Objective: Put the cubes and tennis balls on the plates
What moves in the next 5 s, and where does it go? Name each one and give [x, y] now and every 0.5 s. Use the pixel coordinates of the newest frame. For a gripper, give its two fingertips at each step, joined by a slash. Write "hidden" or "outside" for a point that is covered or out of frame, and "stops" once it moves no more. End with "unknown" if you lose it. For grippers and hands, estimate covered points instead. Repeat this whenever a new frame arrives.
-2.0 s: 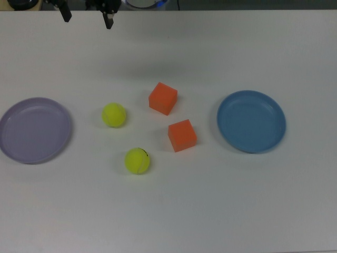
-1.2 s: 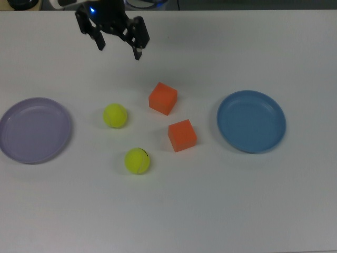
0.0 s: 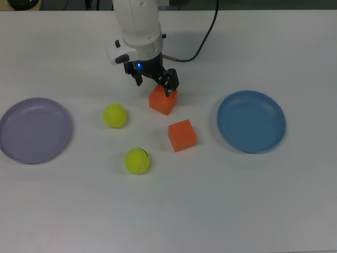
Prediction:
orange cube: [163, 99] [163, 99] [163, 99] [163, 101] [203, 92] [236, 103] [248, 108] [248, 114] stops
gripper: [142, 84]/[168, 94] [147, 90]/[173, 99] [149, 94]/[175, 103] [156, 101]/[174, 107] [192, 94]/[214, 96] [223, 106]/[245, 107] [236, 110]/[257, 109] [234, 112]/[263, 113] [219, 117]/[252, 115] [165, 124]/[198, 116] [161, 127]/[193, 119]

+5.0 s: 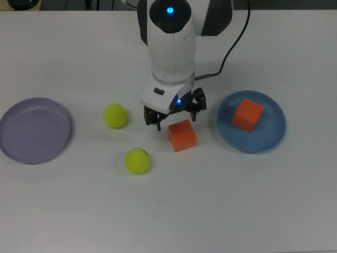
orange cube: [182, 135] [182, 135] [183, 135] [186, 134] [180, 137] [180, 137] [182, 136] [206, 121] [241, 105] [249, 104] [250, 103]
gripper: [161, 127]/[193, 119] [161, 132]/[191, 123] [164, 133]/[193, 124] [170, 133]/[198, 123] [167, 133]/[196, 124] [169, 139]/[198, 130] [175, 139]/[194, 133] [195, 122]/[215, 117] [234, 106]/[253, 100] [241, 105]/[261, 99] [226, 94]/[262, 88]

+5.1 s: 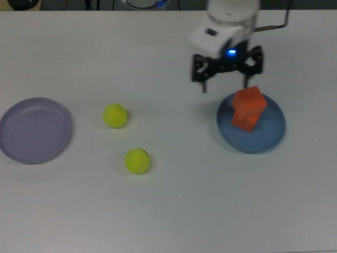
yellow tennis ball: [115, 115] [115, 115] [115, 115] [115, 115] [100, 114] [61, 109] [47, 119] [42, 125] [33, 134] [31, 136] [37, 134]
gripper: [207, 90]/[244, 85] [116, 96]/[149, 100] [104, 98]/[135, 102] [101, 107]/[131, 112] [101, 116]/[126, 120] [58, 114]/[78, 119] [41, 120]/[61, 126] [43, 130]/[61, 135] [23, 112]/[55, 119] [96, 134]/[129, 136] [119, 152]/[151, 153]

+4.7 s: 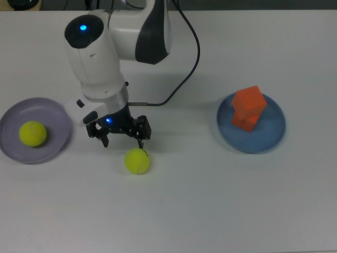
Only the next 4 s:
yellow tennis ball: [33, 133] [41, 134] [41, 134] [41, 133] [41, 133] [42, 134] [44, 136] [48, 139] [49, 139]
yellow tennis ball with black mark: [137, 161] [137, 161] [139, 163] [100, 144] [41, 116] [20, 110] [23, 116] [24, 114] [23, 110]
gripper: [108, 143]/[141, 145] [127, 156]/[159, 156] [131, 166]/[157, 167] [107, 161]/[130, 164] [34, 115]/[54, 122] [15, 108]/[33, 117] [21, 115]/[38, 123] [13, 108]/[41, 119] [69, 80]/[104, 85]

